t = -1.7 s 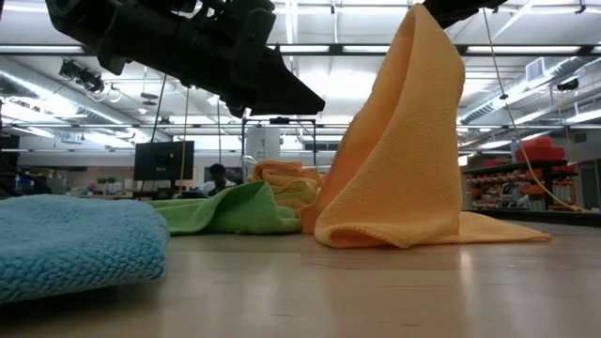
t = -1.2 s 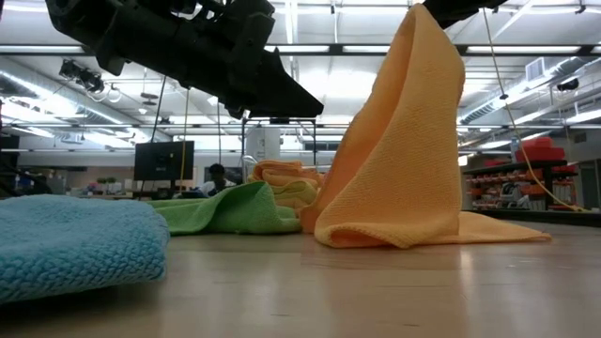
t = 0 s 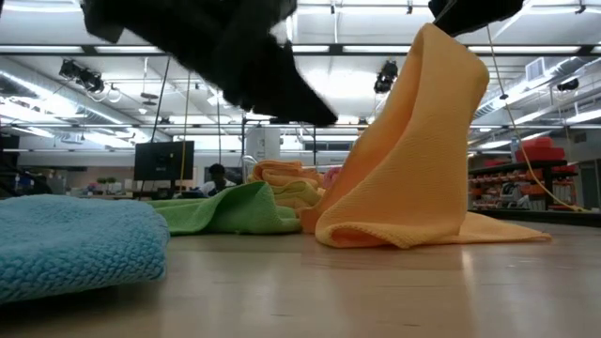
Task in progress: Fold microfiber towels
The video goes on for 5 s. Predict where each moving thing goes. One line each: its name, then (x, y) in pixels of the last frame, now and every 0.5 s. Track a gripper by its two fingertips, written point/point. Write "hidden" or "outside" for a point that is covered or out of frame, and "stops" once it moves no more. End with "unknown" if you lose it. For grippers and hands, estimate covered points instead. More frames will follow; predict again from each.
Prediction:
orange microfiber towel: (416, 167) (417, 168) (418, 168) (418, 168) (418, 168) (418, 168) (391, 165) (377, 154) (407, 133) (486, 125) (540, 131)
robot's left gripper: (331, 122)/(337, 121) (333, 188)/(334, 200) (315, 190)/(314, 204) (310, 193)/(308, 208) (305, 214)/(302, 231) (314, 215)/(313, 223) (301, 155)/(301, 155) (302, 86)/(303, 86) outside outside outside
robot's right gripper: (428, 38)/(427, 38) (431, 43)/(430, 43) (431, 42)/(430, 43) (431, 42)/(430, 43) (430, 41)/(429, 42) (431, 42)/(430, 42) (431, 42)/(430, 43) (436, 10)/(434, 11) outside outside outside

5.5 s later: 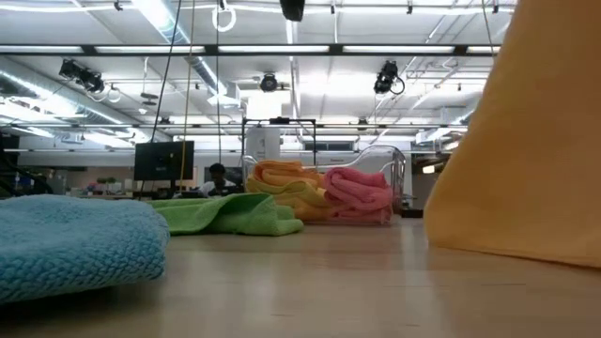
orange microfiber towel: (554, 136) (499, 132) (455, 116) (420, 105) (448, 108) (494, 111) (515, 110) (470, 107) (460, 101) (466, 122) (400, 166)
robot's left gripper: outside (404, 21)/(417, 0) (398, 46)/(412, 25) (374, 141)/(385, 136) (365, 159)/(366, 158) (375, 18)/(375, 17) outside outside outside outside (348, 60)/(347, 57)
robot's right gripper: outside outside outside outside outside outside outside outside outside outside (478, 60)/(477, 60)

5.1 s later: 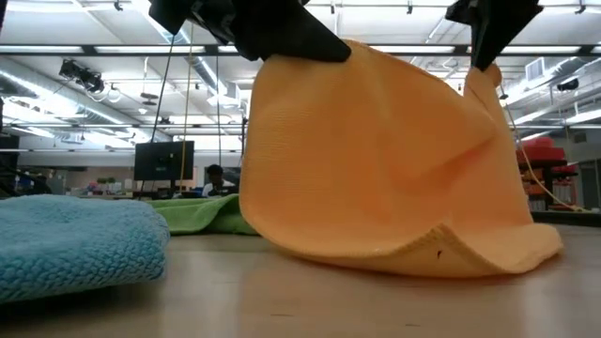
orange microfiber towel: (387, 175) (383, 195) (377, 207) (379, 207) (381, 206) (382, 205) (421, 205) (469, 211) (508, 221) (531, 227) (531, 225)
robot's left gripper: (349, 58)/(348, 56) (326, 107)/(326, 106) (320, 117)/(320, 114) (324, 119)/(324, 117) (329, 115)/(329, 113) (334, 109)/(334, 108) (341, 102)/(342, 99) (344, 93)/(345, 80) (348, 85)/(350, 72) stops
robot's right gripper: (479, 71)/(478, 71) (448, 81)/(441, 81) (459, 59)/(436, 71) (515, 39)/(454, 66) (522, 170)/(442, 166) (530, 276)/(432, 236) (515, 294)/(510, 292) outside outside outside outside

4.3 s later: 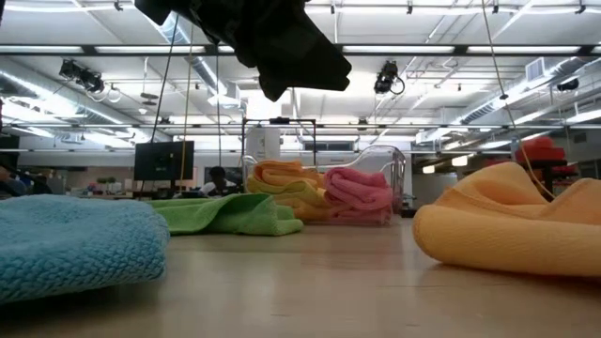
orange microfiber towel: (531, 227) (531, 226) (531, 224) (522, 212) (483, 215) (460, 224) (460, 227) (507, 225) (554, 223) (554, 224) (549, 225)
robot's left gripper: (348, 85)/(350, 72) (348, 85)/(350, 73) (348, 85)/(349, 73) (348, 84)/(349, 74) (354, 48)/(354, 37) (355, 55)/(355, 45) (369, 129)/(371, 124) (395, 148)/(398, 144) (394, 157)/(397, 154) (376, 181)/(378, 179) (371, 165)/(373, 162)
robot's right gripper: outside outside outside (590, 176)/(586, 175) (427, 140)/(420, 139) (543, 160)/(488, 160) outside outside outside (543, 197)/(489, 194) (511, 250)/(490, 246)

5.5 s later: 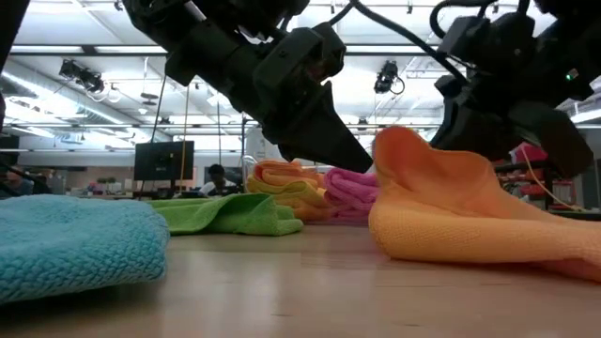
orange microfiber towel: (474, 214) (474, 229) (474, 229) (474, 230) (474, 230) (474, 230) (474, 229) (473, 229) (473, 229) (485, 231) (518, 234)
robot's left gripper: (368, 168)/(371, 165) (356, 179)/(362, 175) (346, 201)/(355, 198) (358, 211)/(371, 212) (348, 222)/(349, 223) (350, 213)/(351, 214) (349, 217)/(364, 222) (361, 226)/(362, 227) (349, 195)/(349, 195) (331, 190)/(331, 192) (337, 192)/(335, 202)
robot's right gripper: (415, 174)/(415, 173) (424, 204)/(418, 196) (425, 205)/(419, 197) (419, 200)/(414, 193) (422, 200)/(416, 193) (455, 156)/(437, 151) (468, 151)/(448, 147) (475, 153)/(453, 150) (543, 207)/(507, 203) outside outside

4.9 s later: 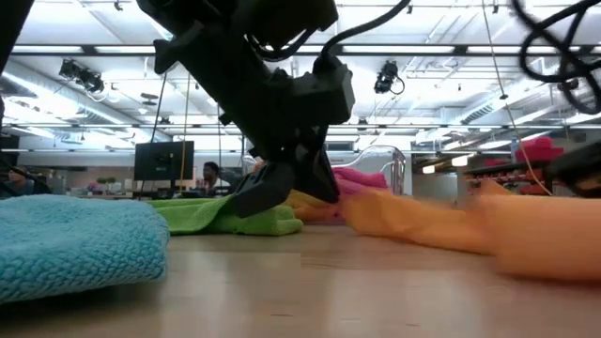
orange microfiber towel: (516, 233) (526, 237) (526, 237) (526, 237) (529, 238) (532, 245) (535, 253) (532, 256) (514, 254) (493, 250) (493, 250)
robot's left gripper: (338, 194)/(336, 199) (357, 181)/(358, 201) (391, 178)/(394, 185) (390, 181)/(392, 186) (438, 129)/(441, 128) (421, 155)/(423, 156) (415, 163)/(416, 164) (412, 167)/(413, 168) (414, 164)/(415, 165) (409, 203)/(411, 204) (397, 217)/(398, 218)
robot's right gripper: outside outside (546, 216)/(520, 211) outside outside outside outside outside/(568, 186) (445, 232)/(432, 227) (464, 204)/(452, 201) (534, 237)/(522, 232)

